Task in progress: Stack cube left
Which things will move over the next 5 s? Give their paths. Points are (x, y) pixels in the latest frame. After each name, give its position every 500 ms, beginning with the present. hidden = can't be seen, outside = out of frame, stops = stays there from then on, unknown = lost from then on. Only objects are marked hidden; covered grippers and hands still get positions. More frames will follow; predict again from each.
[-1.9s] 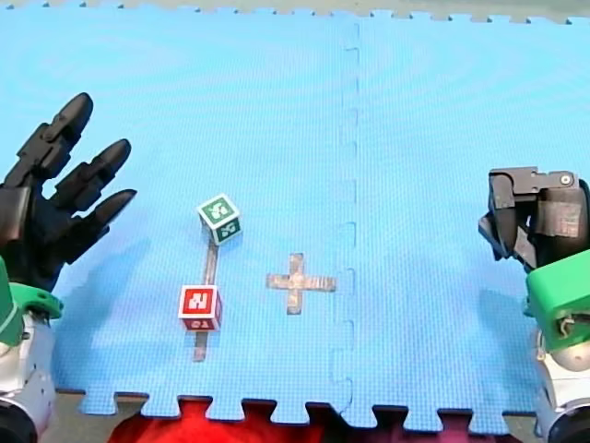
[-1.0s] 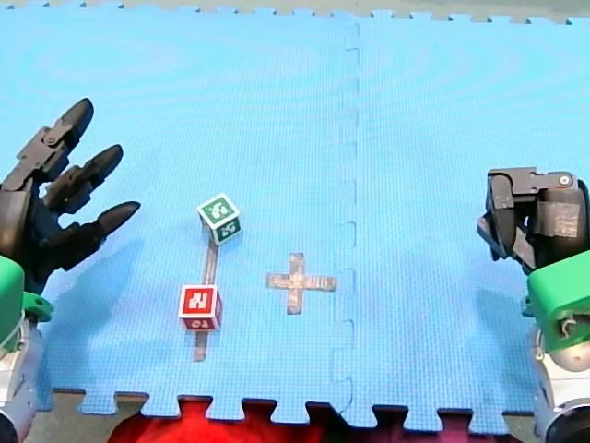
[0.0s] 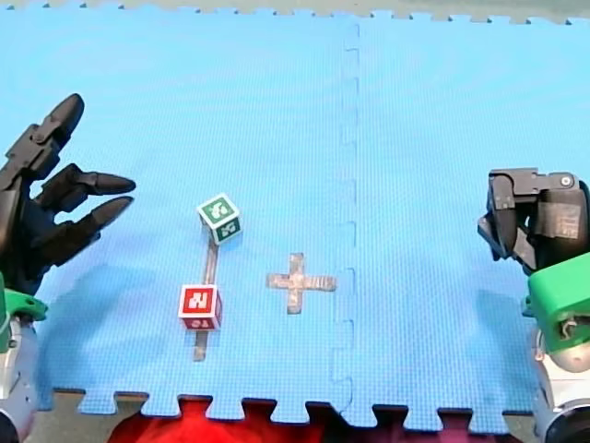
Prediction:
robot's left hand: (128, 190) (114, 231) (88, 258) (92, 270) (130, 289) (133, 290) (138, 296) (157, 308) (159, 310) (150, 319) (143, 326)
robot's right hand: (462, 207) (460, 207) (456, 207) (456, 205) (456, 203) (454, 202) (454, 201) (454, 202) (457, 199) (463, 195) (464, 192)

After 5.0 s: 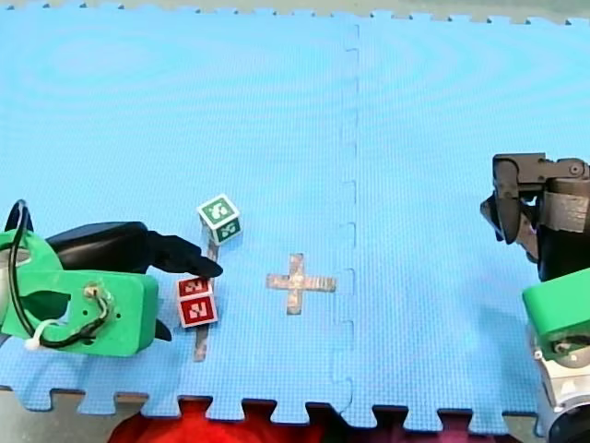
red cube: (196, 302) (194, 304) (195, 314) (195, 314) (195, 313) (202, 314) (205, 314) (221, 318) (223, 318) (229, 305) (227, 305)
robot's left hand: (143, 326) (164, 321) (168, 321) (154, 315) (149, 314) (168, 320) (178, 317) (172, 319) (173, 318) (183, 277) (190, 260)
robot's right hand: (464, 192) (463, 192) (463, 192) (465, 190) (472, 188) (472, 184) (473, 184) (474, 183) (471, 179) (468, 183) (465, 188)

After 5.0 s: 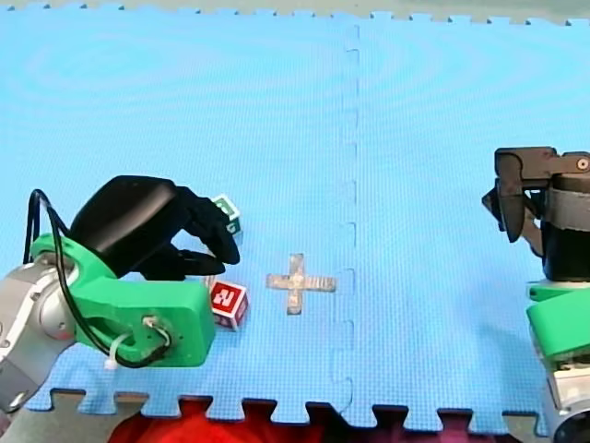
red cube: (227, 305) (227, 305) (227, 305) (227, 305) (226, 306) (225, 308) (227, 310) (232, 305) (243, 296) (277, 263) (292, 256)
robot's left hand: (190, 260) (183, 271) (175, 291) (178, 301) (182, 313) (187, 318) (193, 312) (194, 308) (209, 302) (243, 260) (260, 260)
robot's right hand: (466, 188) (462, 188) (462, 186) (462, 182) (460, 174) (461, 169) (461, 170) (460, 170) (456, 174) (451, 177) (447, 176)

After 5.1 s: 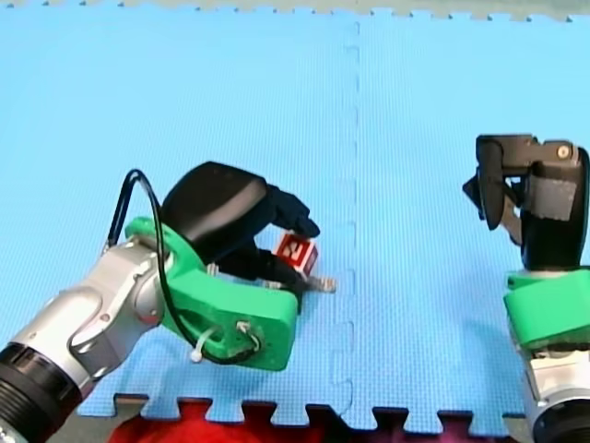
red cube: (295, 257) (297, 271) (293, 271) stops
robot's left hand: (260, 259) (262, 271) (258, 272) (255, 286) (262, 285) (244, 250) (187, 209) (144, 219) (134, 248) (161, 267) (185, 268)
robot's right hand: (447, 174) (445, 170) (448, 172) (450, 174) (450, 175) (447, 179) (452, 181) (454, 181) (453, 182) (457, 185) (457, 185)

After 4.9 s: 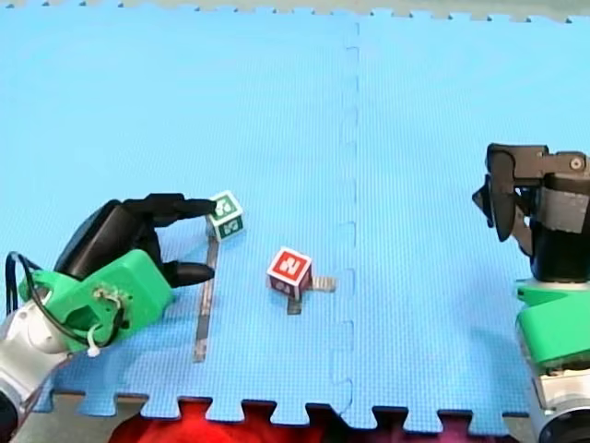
green cube: (224, 216) (240, 213) (240, 213) (240, 213) (240, 213) (243, 216) (246, 217) stops
robot's left hand: (181, 268) (196, 263) (200, 256) (198, 255) (180, 233) (184, 236) (189, 242) (192, 247) (203, 240) (213, 216) (216, 204)
robot's right hand: (457, 185) (458, 188) (458, 193) (456, 198) (454, 200) (452, 208) (451, 211) (452, 218) (453, 222) stops

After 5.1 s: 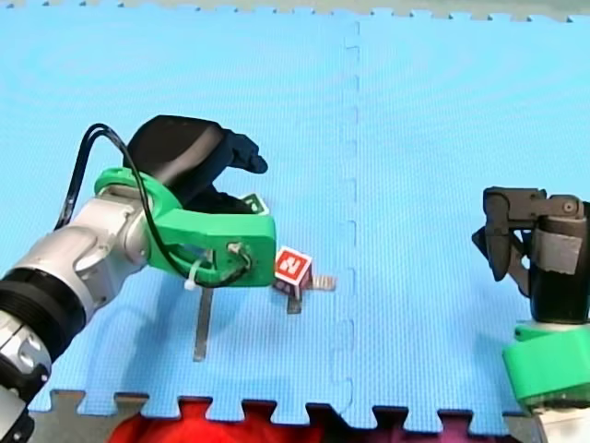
robot's left hand: (217, 204) (214, 215) (213, 225) (211, 227) (213, 222) (215, 217) (224, 183) (222, 159) (219, 161) (218, 234) (215, 260)
robot's right hand: (456, 224) (462, 224) (464, 226) (465, 227) (468, 226) (468, 226) (466, 227) (464, 230) (464, 231) (462, 232) (469, 235)

